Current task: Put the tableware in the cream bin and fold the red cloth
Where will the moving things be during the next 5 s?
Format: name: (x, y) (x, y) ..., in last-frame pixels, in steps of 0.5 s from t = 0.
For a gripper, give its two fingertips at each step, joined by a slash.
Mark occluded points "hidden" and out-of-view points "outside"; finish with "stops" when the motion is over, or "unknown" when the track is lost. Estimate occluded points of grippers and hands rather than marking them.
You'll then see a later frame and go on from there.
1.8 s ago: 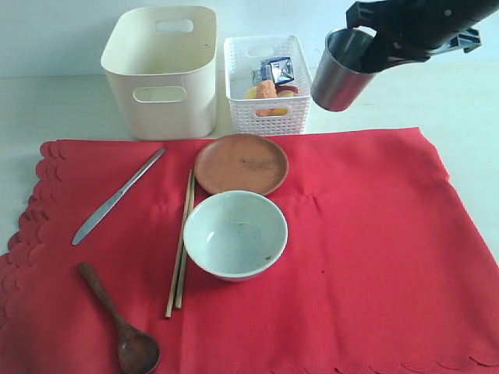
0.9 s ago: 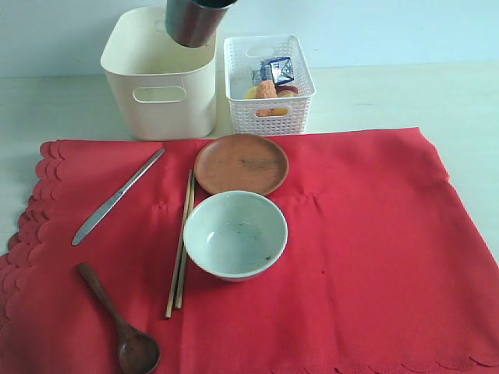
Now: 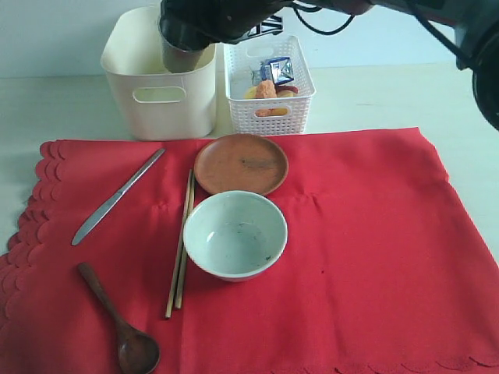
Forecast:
metal cup: (183, 45) (181, 67) (179, 97) (179, 97) (179, 97) (179, 97) (179, 97) (179, 97) (179, 97) hidden hidden
white bowl: (235, 235) (235, 235) (235, 235) (235, 235) (235, 235) (235, 235) (235, 235) (235, 235) (242, 235) (216, 167) (181, 83)
right gripper: (183, 44)/(189, 49) (186, 52)/(196, 57) (189, 45)/(212, 53) outside outside (250, 93)/(278, 86) (274, 158)/(301, 149) (271, 207)/(296, 200) (277, 235)/(292, 230) (253, 173)/(265, 169) (220, 90)/(232, 86)

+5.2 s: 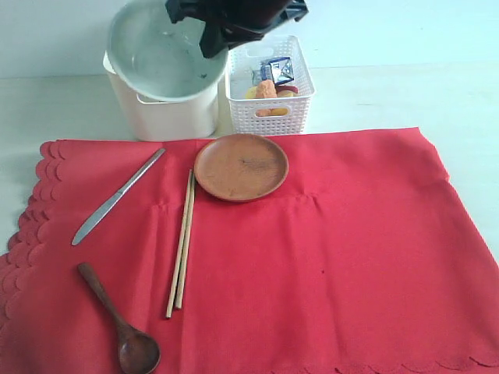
metal cup: hidden hidden (179, 97) (182, 86) (188, 64) stops
white bowl: (168, 49) (156, 28) (150, 26) (153, 60) (156, 86) stops
right gripper: (207, 57)/(219, 53) (193, 36)/(203, 35) (184, 30)/(193, 32) (183, 42)/(196, 46) (176, 24)/(199, 29) (194, 16)/(207, 16) outside outside outside outside outside

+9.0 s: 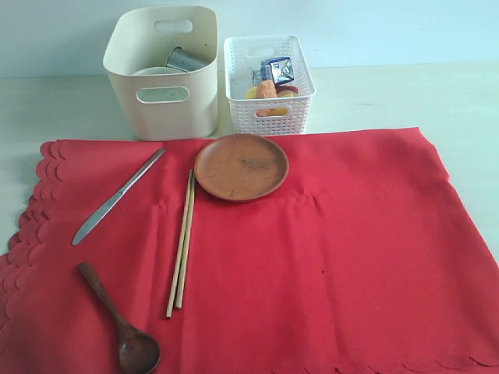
left gripper: outside outside outside outside outside outside outside (45, 179)/(32, 176) (120, 161)/(100, 159) (130, 173)/(112, 170) (140, 185)/(124, 180)

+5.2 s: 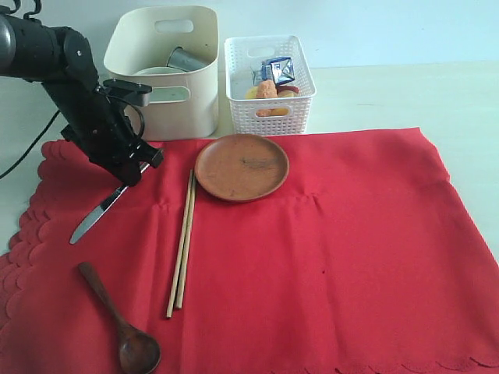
metal table knife: (115, 196) (109, 134) (103, 72) (118, 37) (147, 22) (162, 55) (177, 70) (179, 74) stops
left gripper: (133, 184)/(126, 180) (127, 117)/(119, 113) (120, 49)/(111, 47) (130, 18)/(121, 16) (150, 9)/(144, 8) (162, 39)/(156, 33) (162, 32)/(153, 23) outside (140, 77)/(108, 71) (168, 172)/(137, 163) (194, 220)/(162, 212)

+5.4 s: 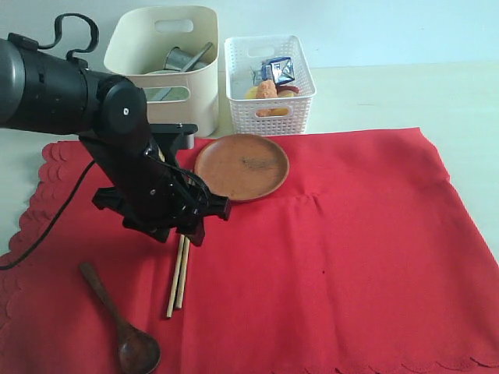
wooden chopstick: (180, 243) (180, 243) (176, 242) (170, 226) (170, 227) (174, 237) (177, 241) (173, 237) (159, 212) (115, 123) (83, 21)
wooden chopstick: (186, 239) (186, 239) (185, 236) (182, 237) (181, 237) (184, 237) (186, 238) (179, 234) (166, 210) (122, 120) (89, 20)
brown wooden plate: (242, 167) (242, 167) (255, 169) stops
left gripper: (198, 245)/(162, 242) (197, 252)/(163, 249) (185, 249)/(174, 247) (176, 236)/(165, 234) (174, 234)/(163, 232) (182, 239)/(166, 237) (189, 245)/(170, 242) (182, 242)/(171, 241) (166, 220)/(155, 217) (120, 136)/(109, 134) outside

